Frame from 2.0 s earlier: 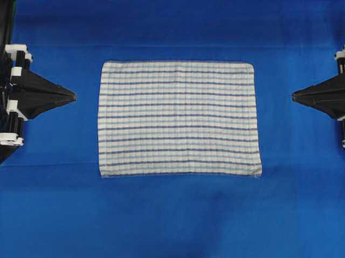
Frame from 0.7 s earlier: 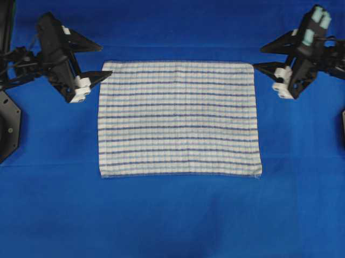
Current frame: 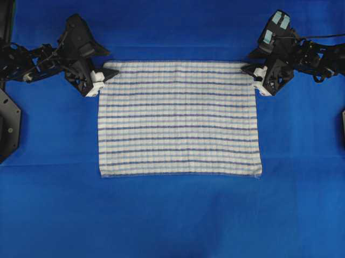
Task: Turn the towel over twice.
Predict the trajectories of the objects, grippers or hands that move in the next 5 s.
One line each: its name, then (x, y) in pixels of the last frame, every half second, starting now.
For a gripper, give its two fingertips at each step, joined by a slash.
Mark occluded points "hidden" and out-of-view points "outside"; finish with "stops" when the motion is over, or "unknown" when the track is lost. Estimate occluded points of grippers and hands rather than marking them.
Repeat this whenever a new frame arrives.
blue-striped white towel: (178, 118) (178, 116) (182, 97) (184, 56) (186, 23) (186, 23) (185, 56) (183, 83) (183, 99) (184, 105) (185, 108)
robot's left gripper: (105, 48)/(117, 70) (107, 62)/(108, 64) (116, 41)/(117, 43) outside outside outside (106, 70)/(106, 74) (107, 122)/(107, 125) (109, 146)/(109, 148) (115, 148)/(114, 159) (115, 133)/(111, 167)
robot's right gripper: (242, 74)/(254, 52) (246, 69)/(251, 60) (254, 43)/(261, 35) (259, 2)/outside outside outside (271, 79)/(274, 67) (267, 131)/(269, 120) (261, 155)/(262, 144) (264, 158)/(266, 141) (258, 161)/(259, 130)

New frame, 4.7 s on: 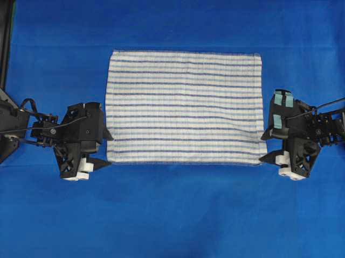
blue-striped white towel: (185, 108) (185, 108) (185, 108) (185, 108) (185, 108) (186, 107) (186, 107) (186, 88) (186, 58) (185, 23) (184, 12)
robot's left gripper: (116, 140)/(112, 168) (113, 124)/(110, 159) (100, 110)/(96, 147) (104, 72)/(107, 108) (104, 40)/(115, 71) (113, 42)/(123, 69) (117, 53)/(118, 56) (115, 46)/(116, 48) outside outside outside
robot's right gripper: (262, 165)/(264, 134) (259, 149)/(258, 116) (268, 131)/(267, 95) (258, 89)/(268, 58) (258, 65)/(273, 41) (251, 67)/(265, 45) (254, 62)/(259, 53) (254, 50)/(260, 41) outside outside outside

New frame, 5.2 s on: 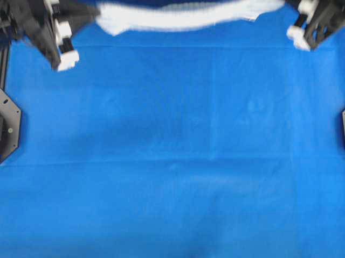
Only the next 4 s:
blue-striped white towel: (184, 16) (186, 52) (186, 76) (183, 90) (184, 98) stops
robot's left gripper: (102, 8)/(103, 12) (108, 80)/(108, 83) (108, 130)/(108, 133) (107, 142)/(107, 145) (112, 129)/(108, 159) (111, 119)/(107, 154) (86, 95)/(82, 133) (58, 92)/(53, 130) (57, 95)/(53, 131)
robot's right gripper: outside (268, 81)/(274, 69) (263, 131)/(267, 119) (259, 145)/(263, 134) (256, 155)/(264, 125) (257, 135)/(266, 103) (290, 107)/(298, 69) (309, 110)/(314, 74) (307, 114)/(312, 80)

